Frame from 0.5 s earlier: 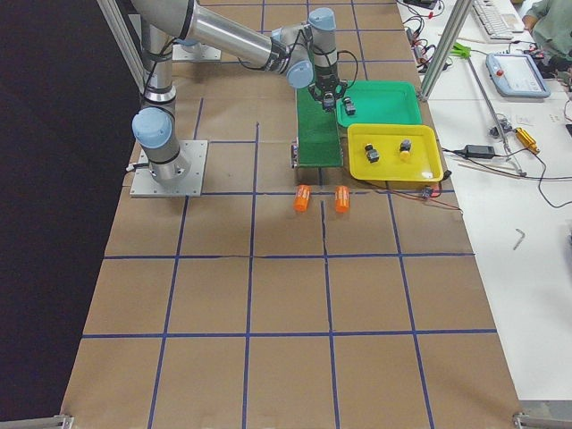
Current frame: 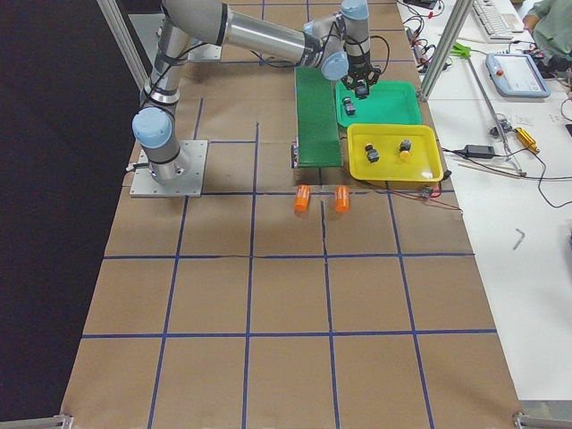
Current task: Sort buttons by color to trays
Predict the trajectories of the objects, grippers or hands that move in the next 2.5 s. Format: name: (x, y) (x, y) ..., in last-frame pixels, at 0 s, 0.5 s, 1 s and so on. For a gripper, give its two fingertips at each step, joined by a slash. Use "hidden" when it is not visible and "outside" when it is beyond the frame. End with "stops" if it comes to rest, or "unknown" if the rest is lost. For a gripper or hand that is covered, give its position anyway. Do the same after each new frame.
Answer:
dark push button with green cap: (361, 90) (363, 95) (365, 100) (367, 105) stops
robot's right gripper: (357, 95)/(368, 93) (364, 96)/(375, 94) (362, 83)/(385, 78) (345, 66)/(366, 74) (316, 54)/(327, 71) (306, 48)/(311, 66)

